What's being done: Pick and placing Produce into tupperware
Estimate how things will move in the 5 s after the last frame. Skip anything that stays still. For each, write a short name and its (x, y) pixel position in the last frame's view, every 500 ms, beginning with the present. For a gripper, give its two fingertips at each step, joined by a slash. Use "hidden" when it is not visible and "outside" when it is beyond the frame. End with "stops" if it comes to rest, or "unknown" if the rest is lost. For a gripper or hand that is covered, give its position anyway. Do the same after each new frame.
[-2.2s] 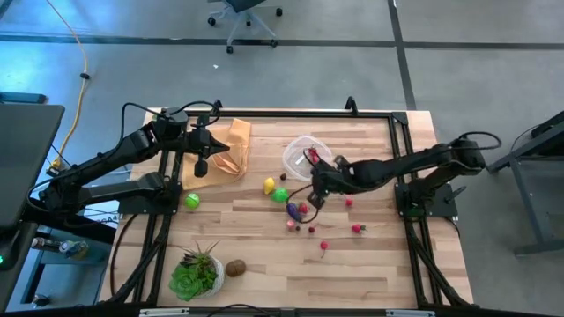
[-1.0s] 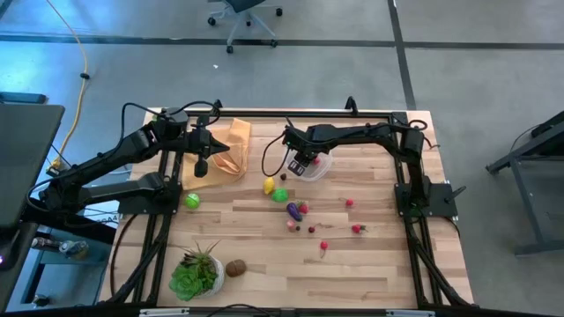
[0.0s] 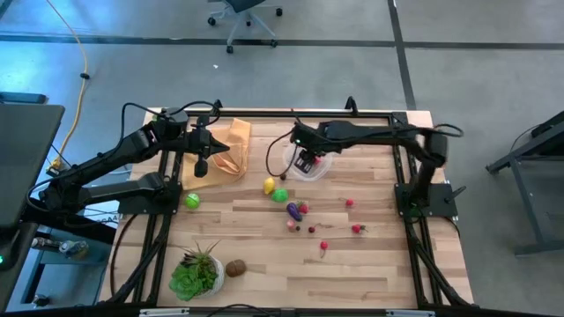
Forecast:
robot's right gripper: (306, 155)/(312, 147) (337, 183)/(345, 177) (347, 202)/(354, 196) (348, 207)/(354, 200) (346, 206)/(352, 199) (347, 204)/(352, 199) (347, 202)/(350, 199) (321, 168)/(325, 163) (305, 152)/(308, 148) (306, 161)/(309, 158) (306, 162)/(310, 157)

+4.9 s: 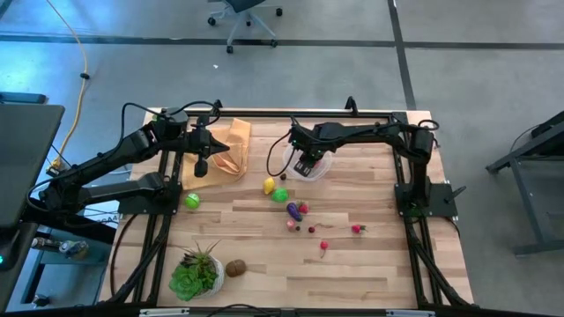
robot's right gripper: (306, 162)/(310, 157) (310, 161)/(315, 154) (337, 184)/(345, 179) (357, 225)/(365, 220) (356, 227)/(364, 223) (355, 229)/(366, 222) (352, 232)/(363, 223) (354, 233)/(363, 224) (353, 232)/(360, 225) (354, 231)/(358, 226) (343, 215)/(348, 209)

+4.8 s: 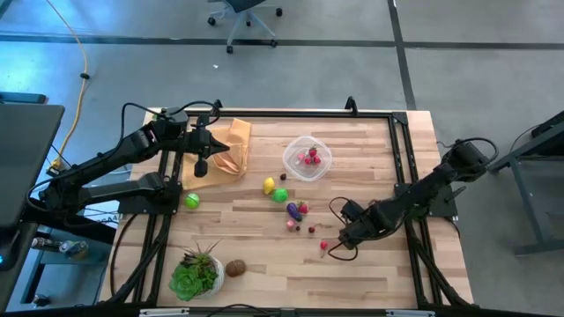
robot's right gripper: (351, 228)/(356, 223) (322, 174)/(327, 169) (305, 144)/(309, 139) (301, 150)/(305, 146) (303, 151)/(308, 145) (304, 150)/(310, 143) (306, 166)/(312, 157) (305, 201)/(312, 194) (302, 208)/(311, 200) stops

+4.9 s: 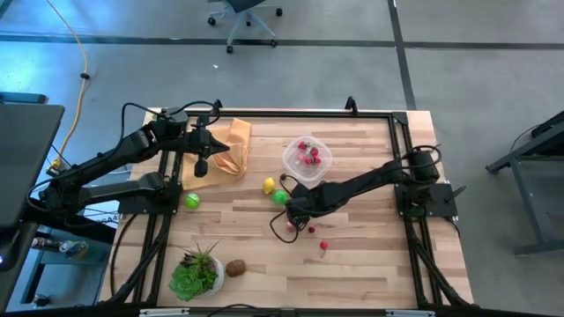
robot's right gripper: (301, 211)/(310, 201) (299, 213)/(308, 203) (299, 213)/(307, 205) (301, 211)/(306, 206) (301, 207)/(306, 203) (301, 174)/(306, 169) (301, 160)/(306, 155) (303, 166)/(307, 162) (303, 167)/(307, 163) (302, 168)/(308, 161) (299, 165)/(305, 158)

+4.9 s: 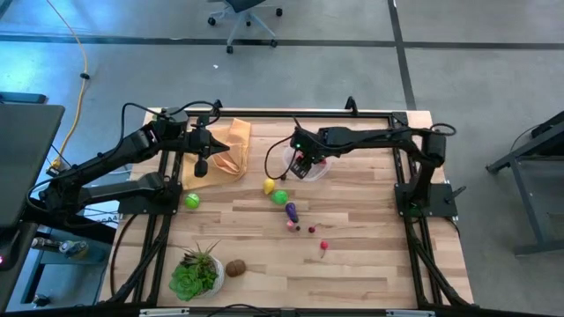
robot's right gripper: (300, 164)/(306, 157) (293, 196)/(301, 189) (288, 209)/(296, 201) (287, 214)/(297, 205) (286, 213)/(296, 205) (285, 215)/(295, 206) (287, 213)/(298, 203) (291, 210)/(301, 201) (294, 209)/(303, 197) stops

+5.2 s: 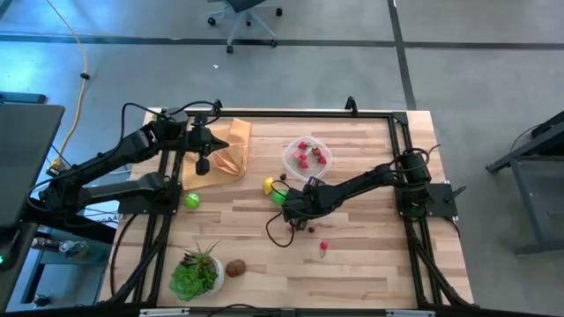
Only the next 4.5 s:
robot's right gripper: (297, 207)/(303, 195) (298, 205)/(302, 197) (297, 204)/(301, 197) (294, 198)/(298, 191) (298, 162)/(303, 155) (307, 153)/(312, 148) (306, 156)/(311, 152) (303, 157)/(311, 150) (297, 161)/(304, 153) (288, 195)/(288, 183)

